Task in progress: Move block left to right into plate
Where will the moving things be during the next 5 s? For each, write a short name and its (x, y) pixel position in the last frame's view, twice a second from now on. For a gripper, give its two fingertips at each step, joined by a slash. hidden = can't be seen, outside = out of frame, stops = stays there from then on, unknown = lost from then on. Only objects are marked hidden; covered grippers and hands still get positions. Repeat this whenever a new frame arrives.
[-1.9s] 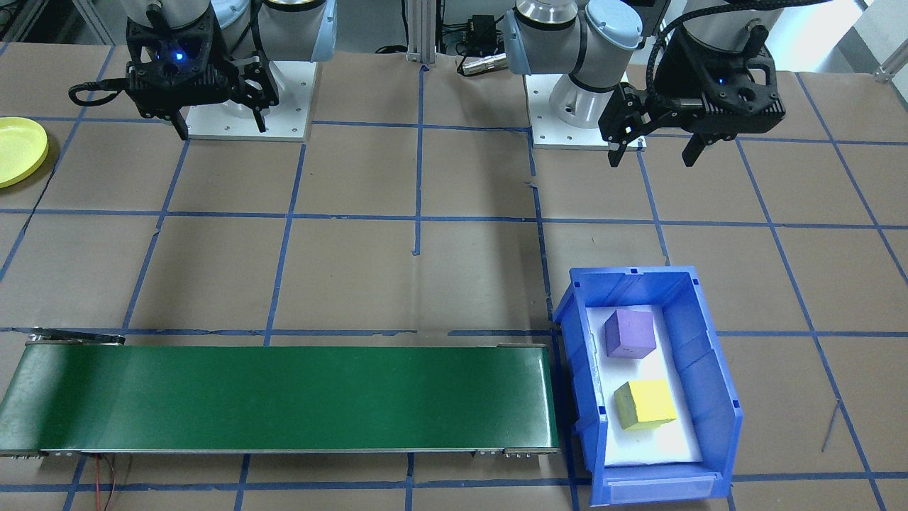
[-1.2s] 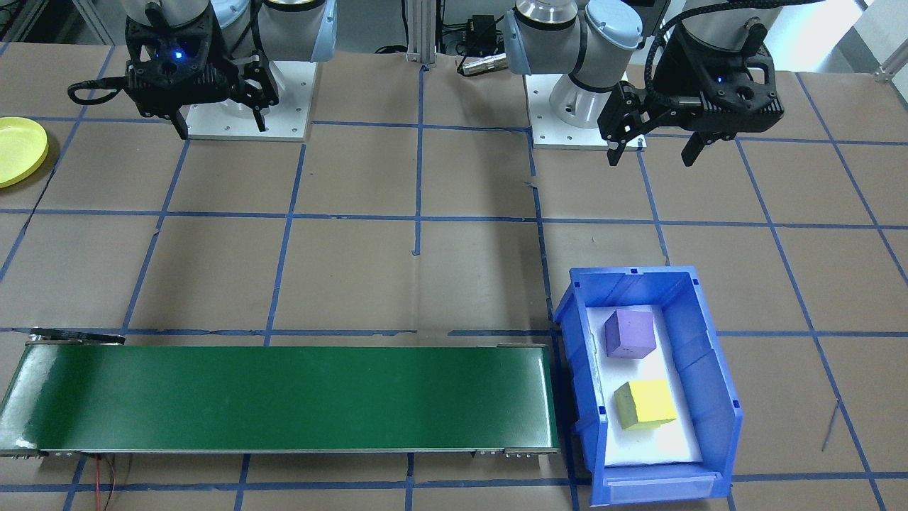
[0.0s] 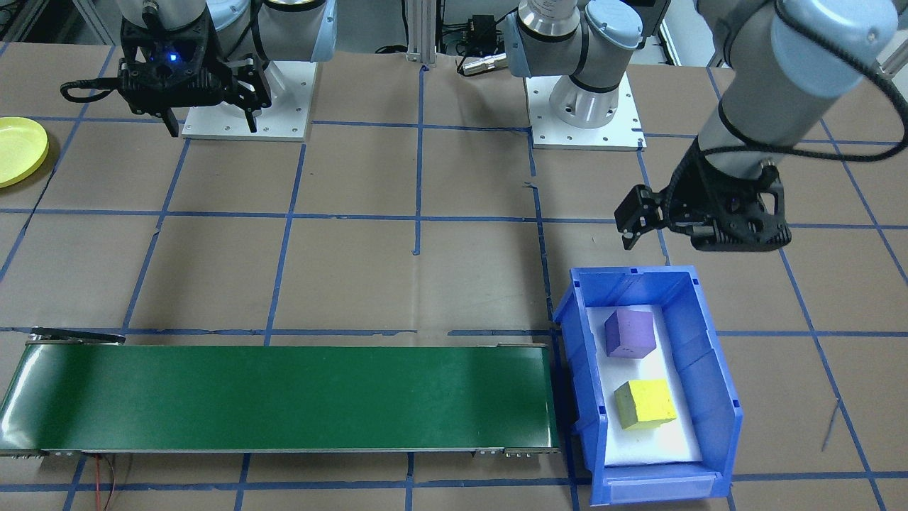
purple block: (630, 334) (630, 334) (630, 334) (630, 334) (630, 334) (630, 334) (637, 332) (659, 327) (628, 340) (588, 356) (549, 371)
robot's left gripper: (694, 234)/(628, 235) (702, 301)/(641, 300) (680, 319)/(624, 318) (675, 335)/(620, 334) (660, 341)/(612, 340) (634, 342)/(619, 341) (642, 340)/(630, 339) (664, 330)/(651, 330) (649, 327)/(635, 328) (601, 334)/(587, 335) (558, 368)/(542, 370)

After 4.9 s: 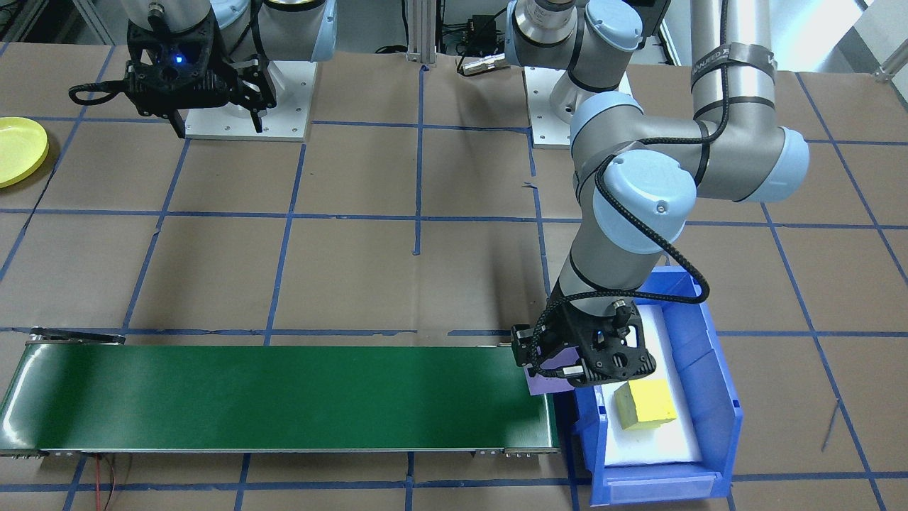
purple block: (552, 370) (524, 377) (505, 381) (504, 380) (501, 385) (499, 391) (480, 391) (456, 391) (433, 390) (412, 390) (389, 390)
robot's left gripper: (561, 367)/(545, 369) (527, 378)/(508, 380) (517, 381)/(490, 383) (521, 375)/(488, 377) (522, 380)/(484, 382) (533, 381)/(474, 384) (538, 377)/(477, 380) (549, 374)/(486, 373) (621, 367)/(556, 367) (703, 383)/(640, 384) (704, 386)/(645, 391)
robot's right gripper: (256, 127)/(185, 133) (255, 129)/(184, 134) (255, 130)/(184, 135) (257, 130)/(185, 135) (258, 130)/(187, 136) (260, 133)/(189, 139) (261, 133)/(192, 139) (262, 138)/(194, 143) (272, 198)/(207, 209) (273, 279)/(212, 291) (280, 325)/(221, 330)

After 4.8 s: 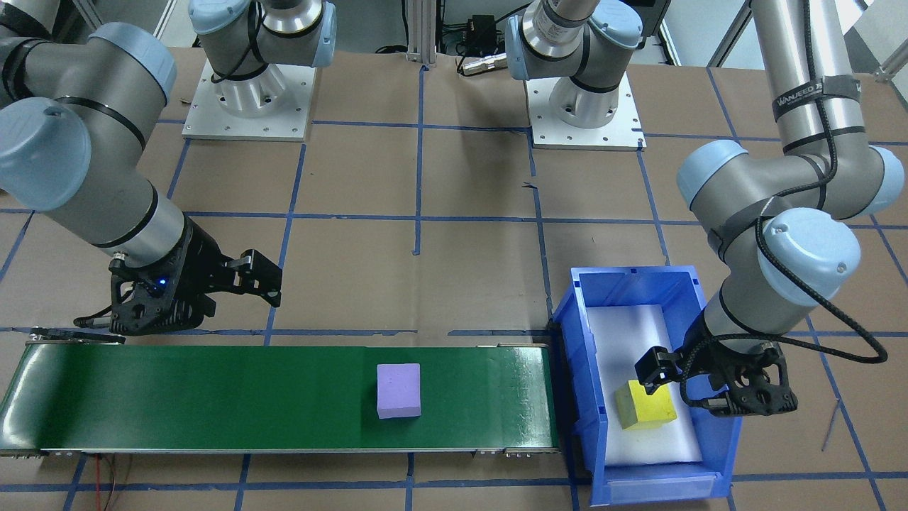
purple block: (399, 390) (372, 390) (346, 390) (327, 390) (302, 391) (274, 392) (247, 394) (223, 396) hidden hidden hidden
yellow block: (644, 405) (644, 405) (644, 405) (644, 405) (647, 386) (648, 363) (581, 374) (520, 384) (507, 386) (494, 388) (476, 389)
robot's left gripper: (709, 386)/(649, 390) (691, 389)/(634, 394) (671, 401)/(624, 404) (653, 406)/(636, 407) (681, 391)/(663, 393) (665, 356)/(645, 359) (586, 353)/(567, 356) (536, 378)/(515, 381) (536, 386)/(490, 390) (537, 379)/(479, 382) (543, 376)/(482, 378)
robot's right gripper: (277, 307)/(218, 315) (281, 353)/(223, 354) (288, 369)/(233, 369) (297, 368)/(244, 366) (297, 368)/(245, 366) (298, 373)/(246, 371) (286, 376)/(266, 375) (242, 376)/(222, 377) (136, 334)/(113, 336) (13, 258)/outside outside

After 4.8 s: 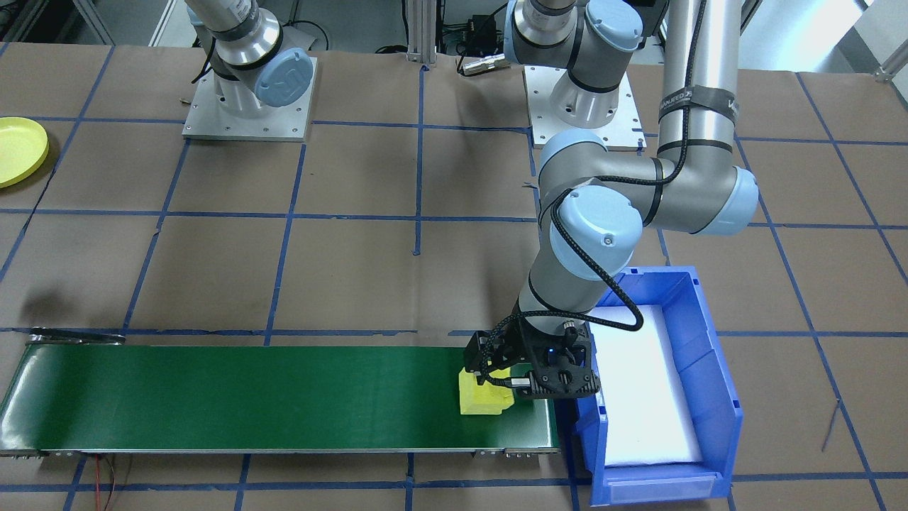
yellow block: (485, 389) (461, 388) (437, 388) (413, 388) (394, 387) (375, 387) (350, 387) (326, 387) (302, 387) (282, 387) (260, 387)
robot's left gripper: (540, 379)/(480, 380) (545, 373)/(484, 375) (551, 364)/(488, 366) (559, 352)/(495, 354) (580, 335)/(514, 339) (588, 331)/(523, 336) (588, 332)/(523, 337) (590, 332)/(524, 337) (595, 315)/(530, 320) (655, 269)/(590, 275) (699, 200)/(632, 205)
robot's right gripper: outside outside outside outside outside (17, 246)/outside (130, 281)/(70, 285) (166, 320)/(107, 325) (214, 361)/(157, 362) (218, 373)/(162, 373) (223, 384)/(169, 383)

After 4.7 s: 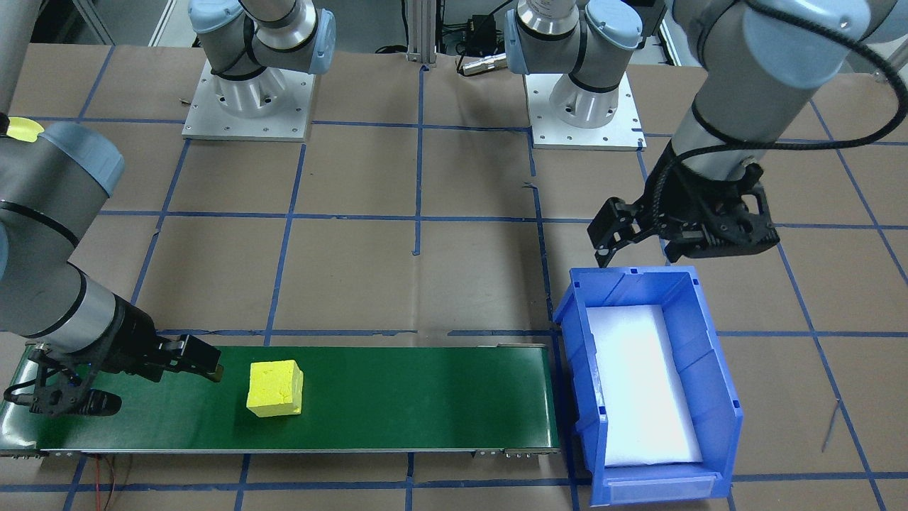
yellow block: (275, 387) (251, 387) (228, 387) (204, 386) (172, 372) (91, 286) (9, 201) (2, 169) (3, 161) (5, 156) (7, 151)
robot's left gripper: (678, 242)/(613, 247) (705, 185)/(636, 191) (711, 170)/(642, 177) (709, 168)/(640, 175) (710, 168)/(640, 175) (709, 167)/(639, 174) stops
robot's right gripper: (221, 376)/(166, 376) (226, 386)/(172, 385) (236, 385)/(181, 385) (225, 385)/(209, 386) (187, 375)/(175, 376) (96, 296)/(85, 298) (12, 197)/(3, 199) outside (10, 141)/outside (10, 133)/outside outside

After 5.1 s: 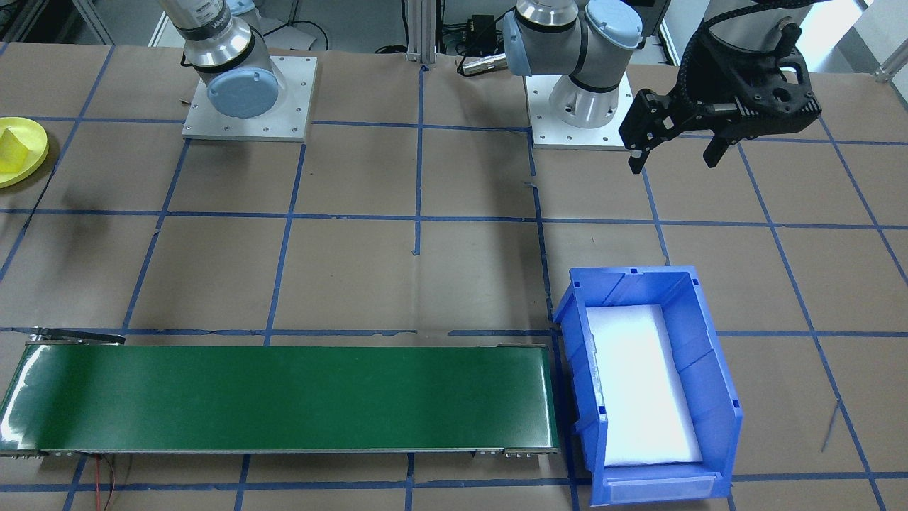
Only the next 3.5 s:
robot's right gripper: outside (46, 220)/outside (137, 229)/(75, 232) (218, 217)/(154, 220) (289, 190)/(222, 194) (296, 175)/(228, 178) (290, 174)/(222, 175) (289, 173)/(222, 175)

